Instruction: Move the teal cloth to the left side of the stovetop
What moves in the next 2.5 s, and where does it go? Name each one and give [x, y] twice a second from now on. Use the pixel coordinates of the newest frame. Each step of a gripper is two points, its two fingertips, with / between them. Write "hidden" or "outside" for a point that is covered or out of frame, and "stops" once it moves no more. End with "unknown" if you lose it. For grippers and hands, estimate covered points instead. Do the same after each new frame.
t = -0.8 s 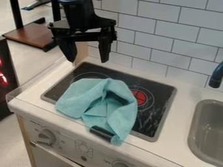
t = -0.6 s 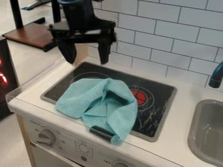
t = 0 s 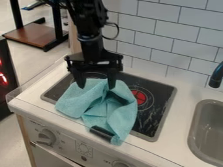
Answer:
teal cloth: [101, 106] [102, 106] [104, 102] [98, 96] [73, 89] [71, 90]
black robot gripper: [82, 89]/[111, 89] [92, 100]/[118, 102] [96, 102]/[121, 104] [90, 98]/[114, 100] [65, 92]/[90, 92] [64, 85]/[90, 84]

